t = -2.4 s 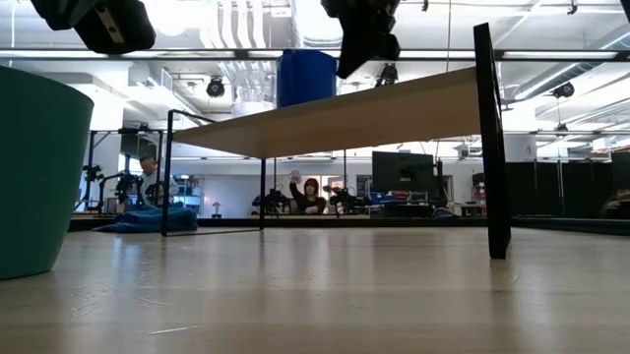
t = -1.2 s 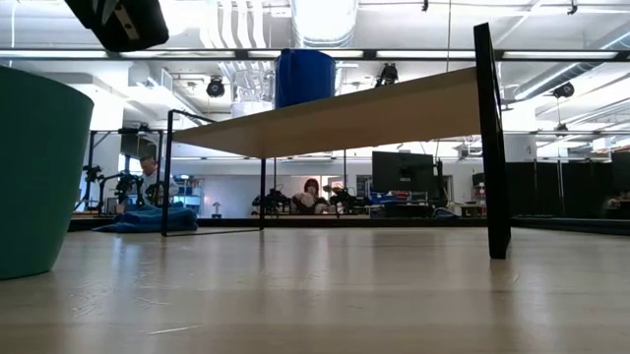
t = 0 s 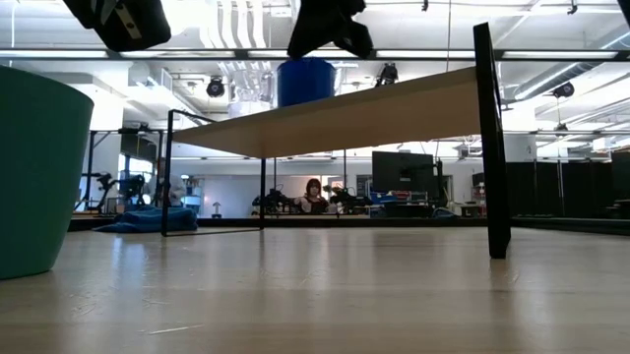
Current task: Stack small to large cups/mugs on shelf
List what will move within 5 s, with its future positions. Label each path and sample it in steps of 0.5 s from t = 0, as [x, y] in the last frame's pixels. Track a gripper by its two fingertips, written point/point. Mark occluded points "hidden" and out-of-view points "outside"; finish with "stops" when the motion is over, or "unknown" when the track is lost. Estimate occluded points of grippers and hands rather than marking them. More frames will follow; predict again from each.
robot's left gripper: [95, 15]/[92, 11] [94, 15]/[92, 10] [97, 15]/[94, 11] [108, 5]/[105, 0] [116, 8]/[113, 4] stops
robot's right gripper: [290, 58]/[290, 58] [341, 53]/[341, 53] [315, 43]/[315, 43] [309, 68]/[309, 68] [306, 65]/[306, 65] [310, 70]/[310, 70] [328, 80]/[328, 80] [320, 58]/[320, 58] [302, 28]/[302, 28] [278, 55]/[278, 55] [278, 77]/[278, 77]

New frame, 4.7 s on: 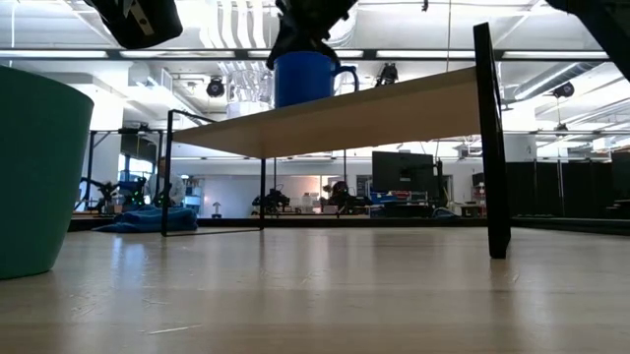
blue mug: [309, 85] [310, 84] [322, 76] stops
green mug: [31, 169] [31, 169] [31, 169] [31, 169] [31, 169] [31, 169] [31, 169] [31, 169] [33, 169] [43, 167] [63, 165]
robot's left gripper: [117, 8]/[114, 4] [122, 12]/[119, 8] [122, 12]/[119, 8] [122, 12]/[119, 8] outside outside outside outside outside outside [67, 133]/[67, 133]
robot's right gripper: [269, 67]/[269, 67] [281, 81]/[281, 81] [294, 83]/[294, 83] [293, 63]/[293, 63] outside outside outside outside outside outside outside

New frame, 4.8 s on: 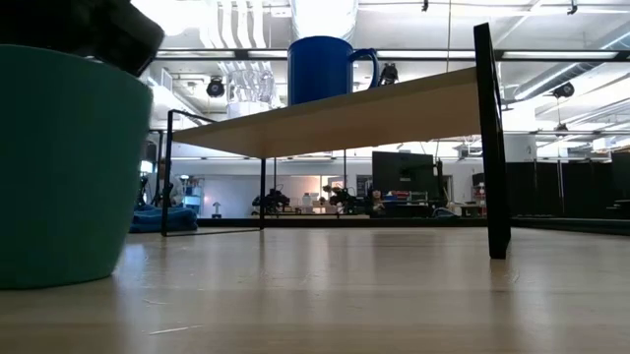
robot's left gripper: [32, 119]/[32, 119] [131, 118]/[131, 118] [139, 78]/[139, 78] [136, 57]/[136, 57] [133, 65]/[133, 65] [128, 72]/[128, 72] [128, 73]/[128, 73] [128, 73]/[128, 73] [128, 73]/[128, 73] [126, 73]/[126, 73] [75, 64]/[75, 64]

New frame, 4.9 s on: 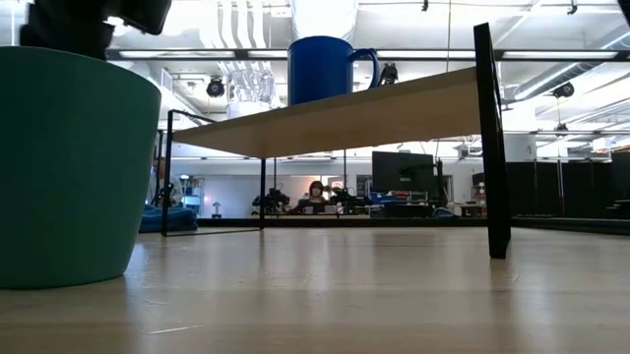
green mug: [68, 165] [68, 165] [68, 165] [68, 165] [68, 165] [68, 165] [69, 165] [79, 164] [99, 149] [151, 81] [235, 46]
robot's left gripper: [95, 64]/[95, 64] outside outside outside [5, 94]/[5, 94] stops
robot's right gripper: outside [187, 21]/[200, 48] [168, 13]/[181, 38] outside/[154, 8] [135, 43]/[151, 66] [159, 90]/[175, 107] [148, 95]/[165, 112] [149, 109]/[165, 124] [157, 131]/[170, 141] [176, 125]/[176, 126] outside

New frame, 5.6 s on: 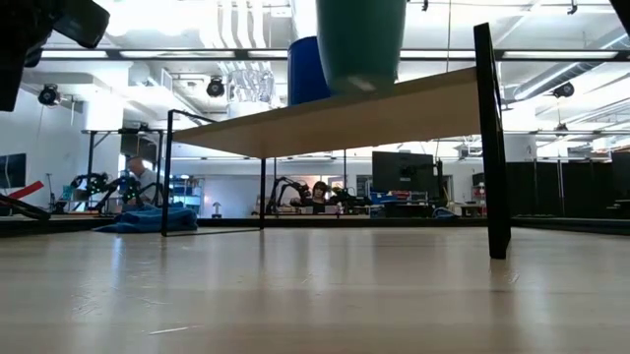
green mug: [361, 31] [395, 32] [428, 32] [433, 34] [430, 35] [427, 36] [411, 35] [408, 36] [418, 37] [425, 38] [428, 38]
robot's left gripper: [11, 103]/[11, 103] [6, 113]/[6, 113] [6, 109]/[6, 109] [8, 107]/[8, 107] [9, 106]/[9, 106] [9, 106]/[9, 106] [12, 103]/[12, 103] [16, 98]/[16, 98] [19, 96]/[19, 96] stops
robot's right gripper: [361, 23]/[361, 23] outside [430, 28]/[430, 28] [446, 52]/[446, 52] [436, 48]/[436, 49] [426, 45]/[427, 46] [415, 42]/[416, 43] [407, 39]/[407, 40] [421, 43]/[422, 44] [420, 42]/[421, 44] [420, 36]/[423, 45]

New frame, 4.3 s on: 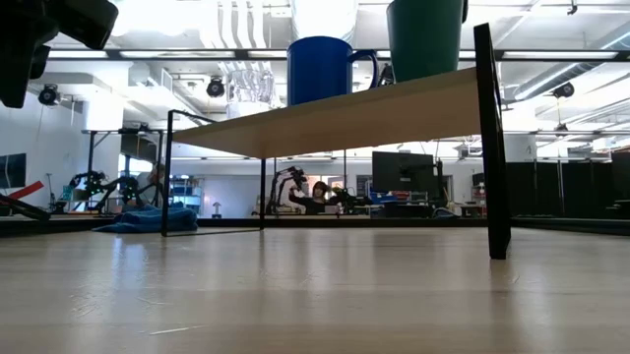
robot's left gripper: [19, 96]/[19, 96] [20, 95]/[20, 95] [21, 94]/[21, 94] [31, 83]/[31, 83] [31, 83]/[31, 83] [32, 82]/[32, 82] [32, 81]/[32, 81] [55, 56]/[55, 56] outside outside outside
robot's right gripper: [421, 42]/[421, 44] [420, 41]/[421, 44] [419, 36]/[421, 47] [446, 44]/[447, 51] outside/[423, 3] outside outside outside outside outside outside

